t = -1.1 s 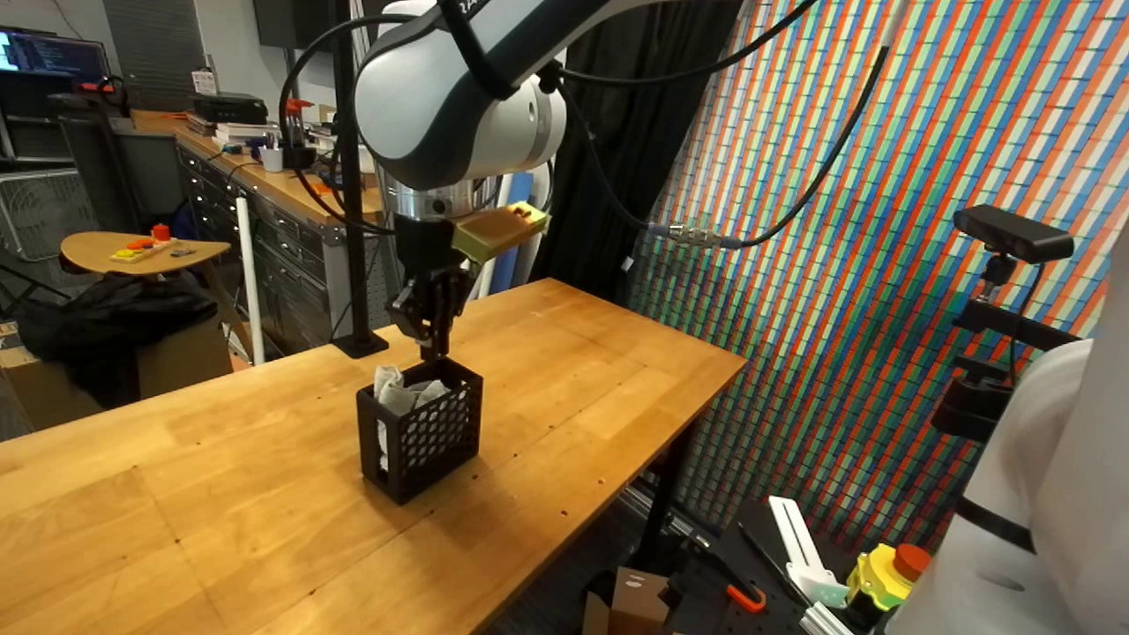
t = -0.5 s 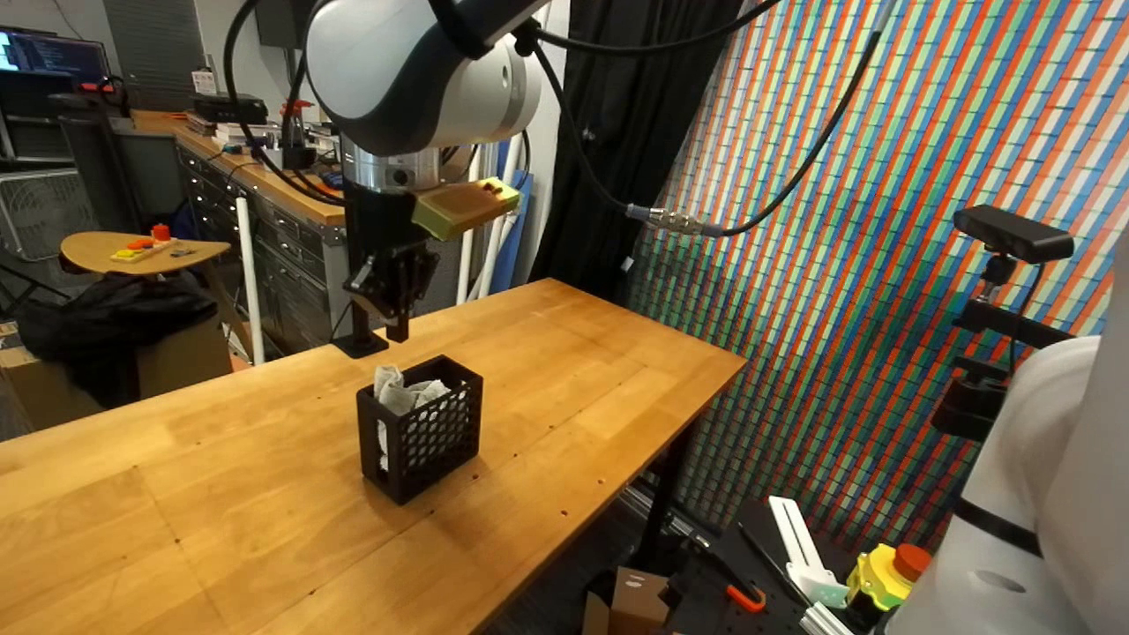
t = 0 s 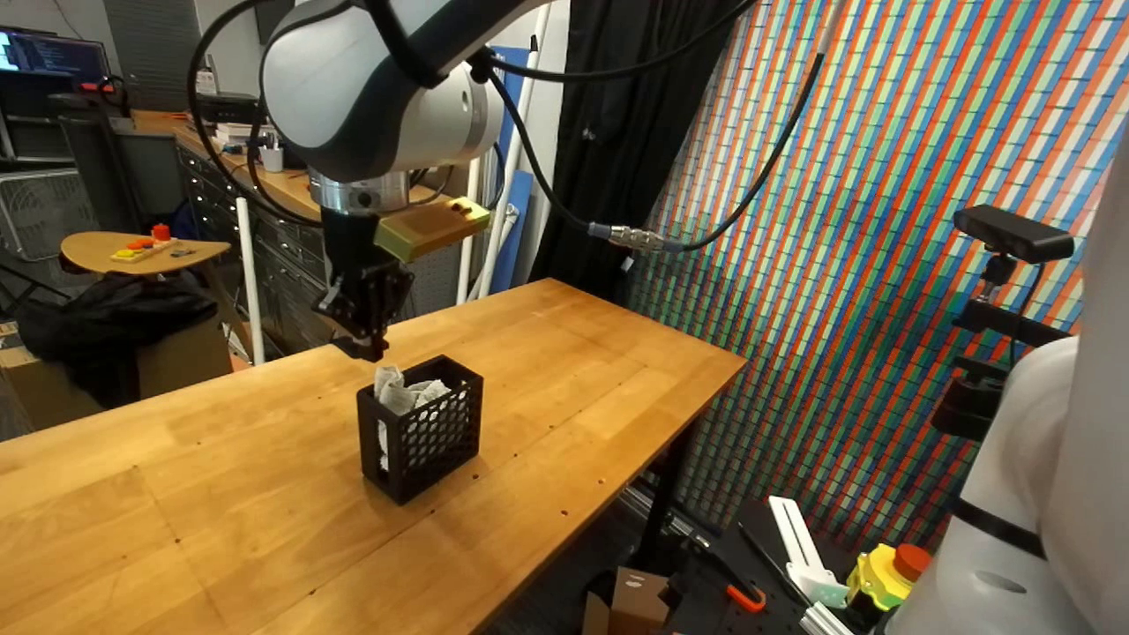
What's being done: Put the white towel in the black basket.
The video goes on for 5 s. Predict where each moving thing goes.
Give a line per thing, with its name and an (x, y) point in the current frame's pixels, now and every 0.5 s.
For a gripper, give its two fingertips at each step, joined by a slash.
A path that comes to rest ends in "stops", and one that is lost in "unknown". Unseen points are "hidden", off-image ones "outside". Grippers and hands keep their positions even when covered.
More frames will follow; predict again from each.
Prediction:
white towel: (407, 418) (407, 418) (407, 420) (401, 425) (391, 431) (391, 435) (395, 439) (404, 435) (406, 427) stops
black perforated basket: (420, 429) (420, 429) (420, 429) (411, 432) (398, 438) (398, 439) (402, 438) (409, 433) stops
gripper: (375, 355)/(373, 356) (385, 367)/(383, 368) (389, 377)/(387, 378) (392, 392)/(372, 404) (413, 390)/(363, 417) (421, 406)/(393, 421) (418, 414)/(413, 417) (434, 409)/(405, 425) (443, 383)/(393, 410) (436, 351)/(387, 379) (423, 343)/(400, 357)

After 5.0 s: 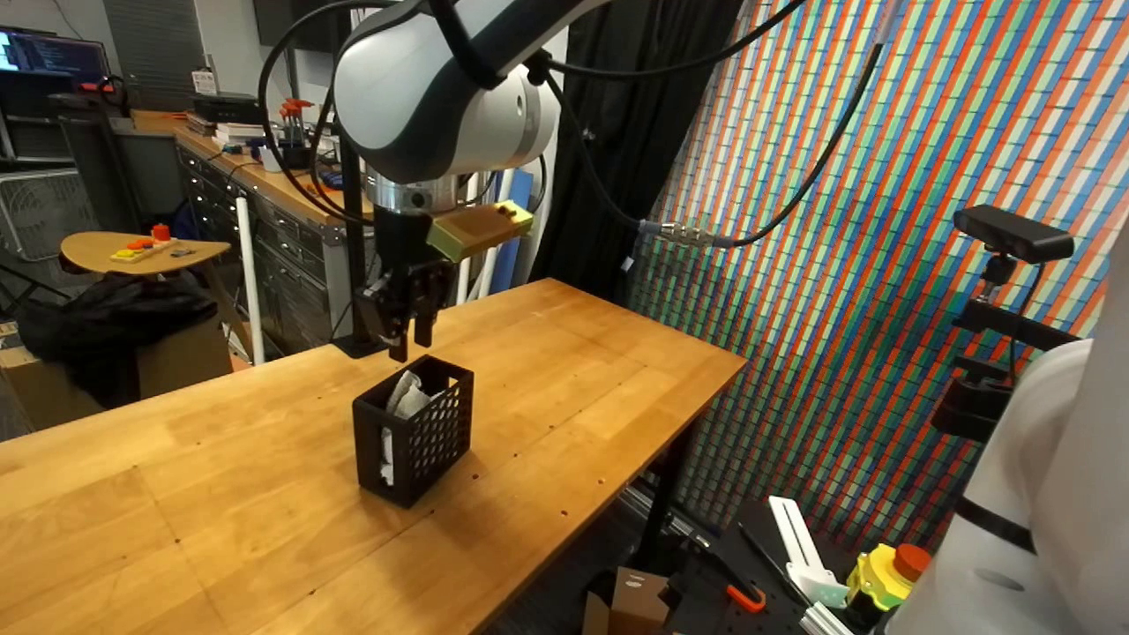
gripper: (423, 343)/(400, 357) (417, 370)/(416, 371) (411, 371)/(410, 371) (422, 392)/(421, 392) (423, 412)/(423, 412) (419, 434)/(418, 434) (421, 435)/(420, 435) (437, 403)/(436, 403) (440, 361)/(440, 361) (437, 309)/(437, 310) (436, 269)/(420, 274)

